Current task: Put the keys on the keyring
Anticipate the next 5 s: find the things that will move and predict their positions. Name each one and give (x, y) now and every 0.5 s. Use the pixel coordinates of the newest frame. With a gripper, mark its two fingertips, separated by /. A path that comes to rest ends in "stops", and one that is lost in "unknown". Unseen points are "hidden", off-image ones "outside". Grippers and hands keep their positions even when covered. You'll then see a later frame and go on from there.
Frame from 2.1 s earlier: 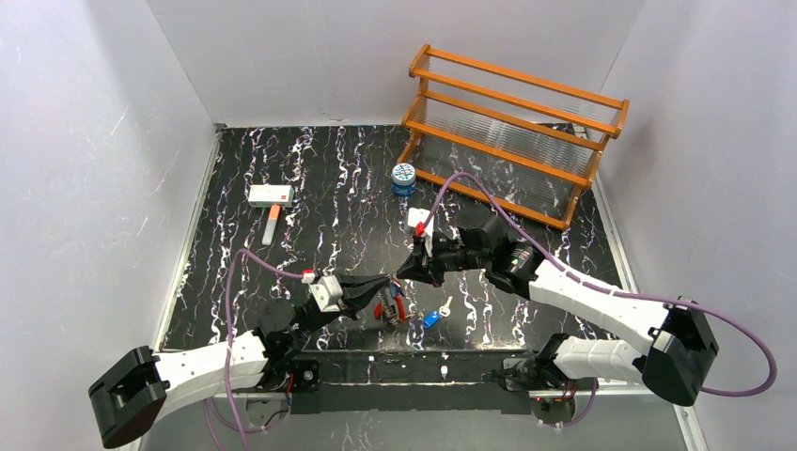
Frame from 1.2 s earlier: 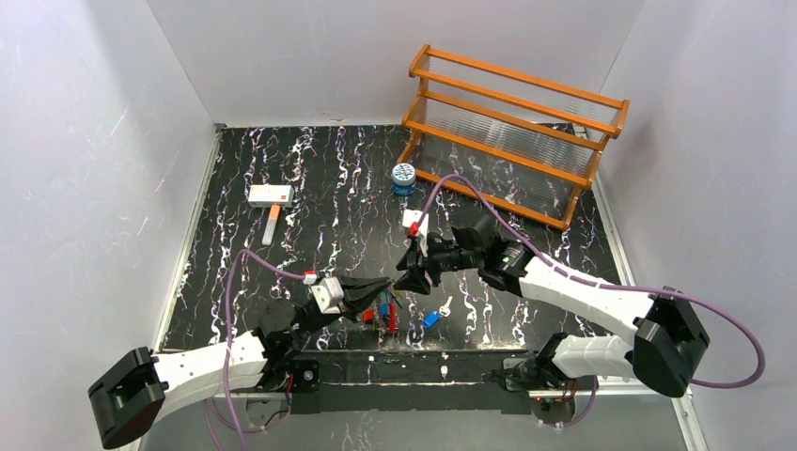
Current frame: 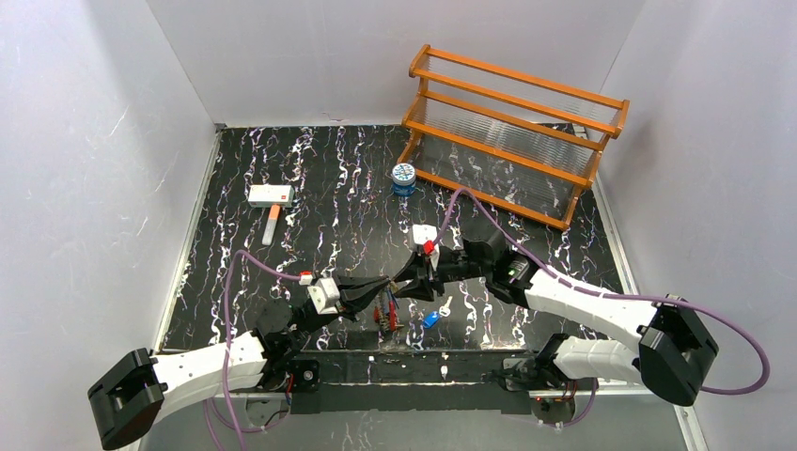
robot's left gripper: (390, 279)/(390, 279) (389, 278)/(389, 278) (389, 277)/(389, 277) (388, 277)/(388, 277) (389, 278)/(389, 278) (392, 284)/(392, 284) (395, 294)/(395, 294) stops
robot's right gripper: (394, 295)/(393, 280) (390, 285)/(389, 279) (391, 289)/(390, 273) (391, 285)/(390, 276) (395, 288)/(394, 275) (402, 287)/(401, 274) (401, 294)/(399, 277) (398, 295)/(397, 285) (399, 292)/(399, 292) (393, 283)/(393, 283) (382, 271)/(384, 264)

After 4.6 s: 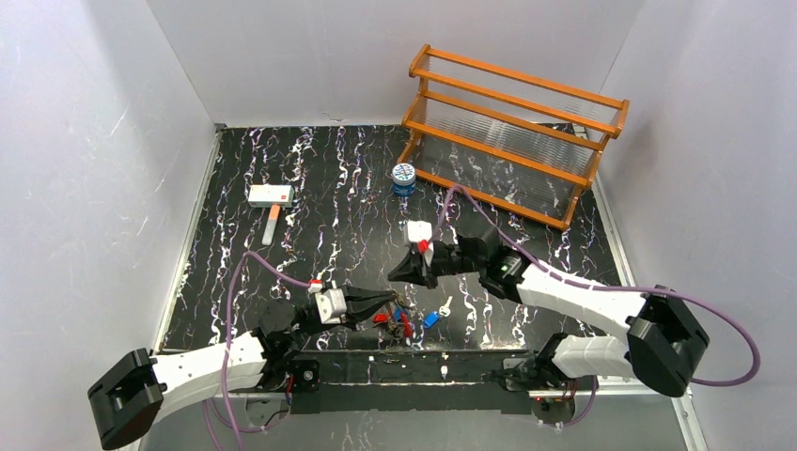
robot's left gripper: (396, 295)/(396, 295) (394, 293)/(394, 293) (393, 291)/(393, 291) (394, 292)/(394, 292) (394, 291)/(394, 291) (394, 291)/(394, 291) (391, 283)/(397, 301) (382, 275)/(389, 290) (390, 288)/(393, 297) (394, 294)/(394, 294) (391, 296)/(391, 296)
robot's right gripper: (388, 277)/(388, 277) (387, 278)/(390, 262) (400, 296)/(399, 277) (392, 293)/(391, 288) (393, 295)/(391, 284) (392, 291)/(392, 290) (397, 288)/(397, 288) (401, 285)/(401, 285) (394, 295)/(394, 295) (393, 298)/(393, 298) (395, 293)/(396, 273)

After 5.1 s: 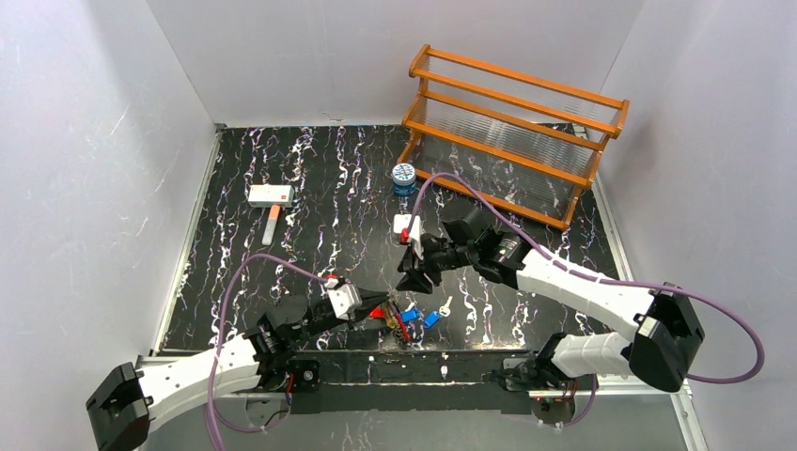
robot's right gripper: (395, 288)/(397, 270) (394, 292)/(394, 278) (393, 289)/(393, 289) (393, 290)/(393, 290) (391, 297)/(390, 289) (397, 293)/(399, 276) (398, 288)/(398, 279) (393, 290)/(393, 290) (396, 296)/(395, 274) (393, 295)/(392, 279) (386, 293)/(386, 289)

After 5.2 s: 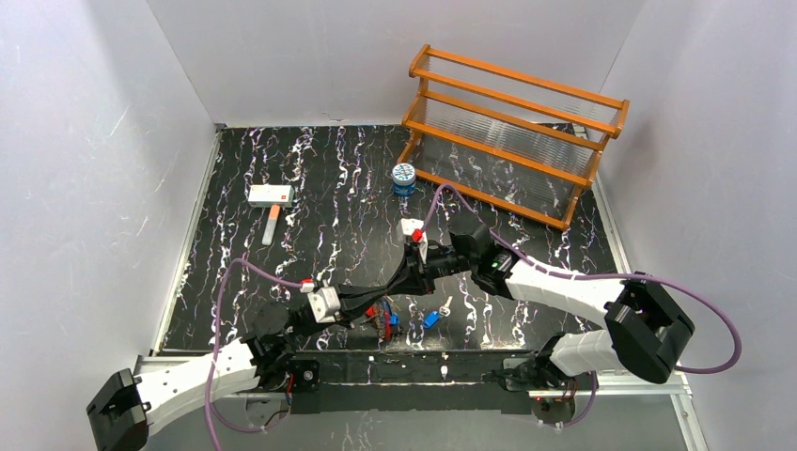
robot's left gripper: (388, 290)/(388, 290) (388, 290)/(388, 290) (388, 290)/(388, 290) (388, 290)/(388, 290) (387, 287)/(388, 291) (387, 278)/(393, 291) (394, 287)/(396, 294) (400, 293)/(401, 295) (400, 293)/(400, 293) (389, 281)/(389, 281) (383, 270)/(386, 274)
robot's right gripper: (385, 293)/(385, 289) (389, 300)/(388, 291) (394, 294)/(393, 278) (387, 293)/(386, 285) (386, 290)/(386, 290) (400, 277)/(400, 277) (403, 294)/(403, 294) (402, 294)/(402, 294) (401, 298)/(402, 289) (399, 290)/(400, 278) (392, 290)/(395, 273)

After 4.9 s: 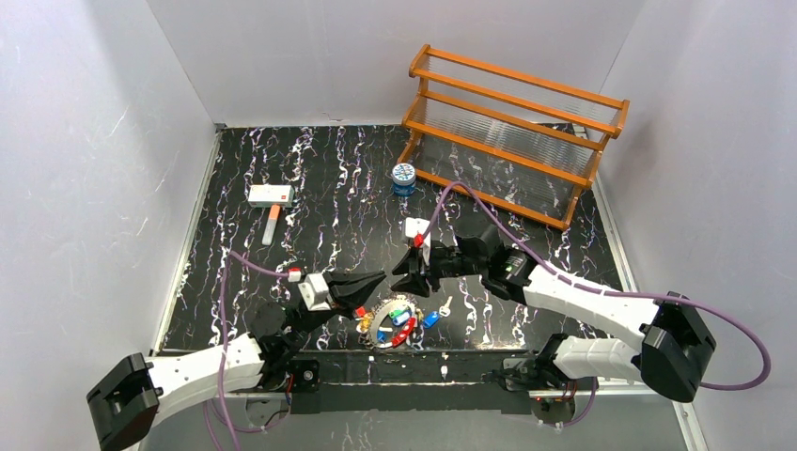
large keyring with red grip and tagged keys: (392, 323) (392, 323) (392, 323) (391, 324) (390, 324) (389, 324) (390, 318) (395, 303) (400, 301) (404, 304) (407, 304)
robot's left gripper: (385, 274)/(385, 274) (373, 268)/(393, 286) (362, 268)/(393, 277) (356, 294)/(381, 300) (352, 287)/(379, 292) (356, 295)/(381, 298) (341, 280)/(365, 273) (331, 276)/(359, 265) (345, 292)/(369, 284) (372, 300)/(383, 298) (370, 307)/(383, 308)
robot's right gripper: (391, 288)/(392, 272) (413, 281)/(425, 267) (420, 279)/(437, 271) (409, 301)/(416, 298) (397, 275)/(397, 275) (400, 271)/(400, 271) (391, 317)/(391, 317) (395, 295)/(395, 295) (395, 278)/(395, 278) (392, 289)/(392, 289) (392, 293)/(392, 293)

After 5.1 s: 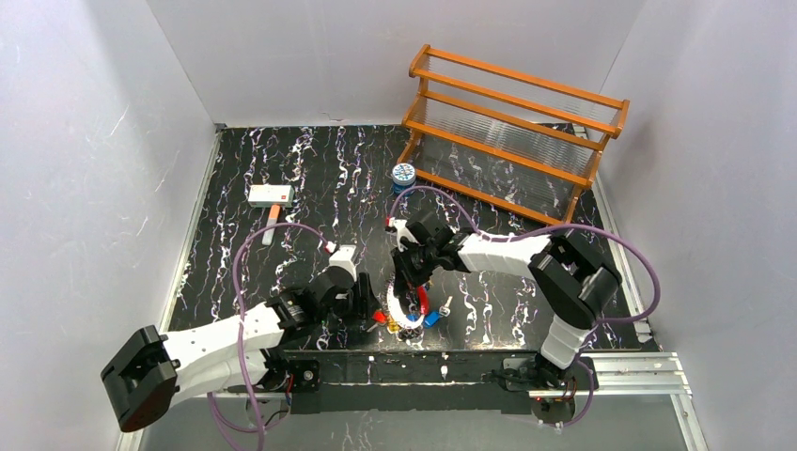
large keyring with red grip and tagged keys: (407, 304) (405, 301) (395, 287) (395, 287) (396, 285) (397, 284) (393, 283) (391, 278) (387, 276) (382, 275) (379, 272)
robot's left gripper: (365, 303)/(379, 303) (362, 294)/(379, 294) (364, 294)/(380, 293) (366, 290)/(377, 290) (372, 286)/(382, 286) (373, 287)/(384, 286) (377, 289)/(381, 289) (371, 292)/(380, 290) (354, 286)/(371, 284) (353, 271)/(361, 269) (354, 271)/(359, 270)
robot's right gripper: (395, 291)/(395, 291) (398, 289)/(398, 289) (391, 272)/(391, 272) (396, 272)/(396, 272) (406, 282)/(406, 282) (425, 317)/(425, 317) (410, 300)/(410, 300) (405, 259)/(405, 259) (403, 257)/(403, 257) (394, 315)/(394, 315) (402, 293)/(402, 293)

